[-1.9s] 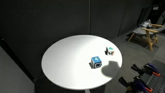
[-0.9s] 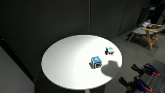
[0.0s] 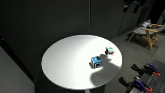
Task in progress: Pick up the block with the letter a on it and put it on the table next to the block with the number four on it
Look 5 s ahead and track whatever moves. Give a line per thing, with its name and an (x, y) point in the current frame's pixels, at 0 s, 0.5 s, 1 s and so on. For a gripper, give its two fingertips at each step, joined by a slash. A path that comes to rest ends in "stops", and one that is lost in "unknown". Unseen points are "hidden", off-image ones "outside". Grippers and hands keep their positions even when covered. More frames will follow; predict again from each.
gripper: (135, 14)/(125, 13) (123, 17)/(114, 16) (117, 21)/(108, 20) (113, 24)/(105, 24) (113, 27)/(104, 27) (114, 29)/(106, 29) (114, 29)/(106, 29) (114, 29)/(106, 30) (114, 32)/(106, 33) (115, 36)/(107, 37) (118, 40)/(110, 41)

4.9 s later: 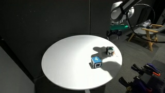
gripper: (118, 39)/(109, 40) (118, 42)/(110, 43) (117, 44)/(109, 45) (115, 46)/(108, 46) (115, 47)/(108, 48) (115, 48)/(108, 48) (114, 48)/(107, 48) (115, 48)/(108, 49) (113, 49)/(109, 49) (112, 48)/(110, 48) (111, 45)/(109, 45)

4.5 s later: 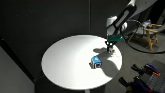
white multicoloured letter block: (111, 50) (109, 48) (107, 46) (106, 45) (105, 46) (106, 46) (105, 47) (103, 47) (101, 47) (99, 47) (98, 48)
gripper: (112, 47)/(110, 48) (111, 45)/(109, 45) (109, 43)/(108, 43) (106, 42)/(105, 43) (106, 44)/(105, 44) (107, 44)/(106, 45) (106, 44)/(105, 45) (104, 45)/(103, 46) (101, 44)/(101, 45) (99, 44)/(99, 45) (99, 46)/(99, 47)

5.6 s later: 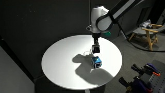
white multicoloured letter block: (96, 49) (94, 50) (95, 52) (95, 53) (94, 53) (98, 55) (101, 57) stops
gripper: (96, 47)/(96, 48) (94, 47)/(95, 48) (95, 49)/(95, 50) (95, 50)/(95, 51) (94, 51)/(95, 52) (94, 49)/(95, 53) (94, 48)/(95, 53) (95, 45)/(94, 50) (100, 42)/(98, 47) (107, 39)/(104, 43) (114, 35)/(109, 39)

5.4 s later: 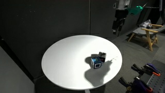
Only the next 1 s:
gripper: (120, 31)/(115, 34) (125, 27)/(120, 30) (126, 27)/(121, 29)

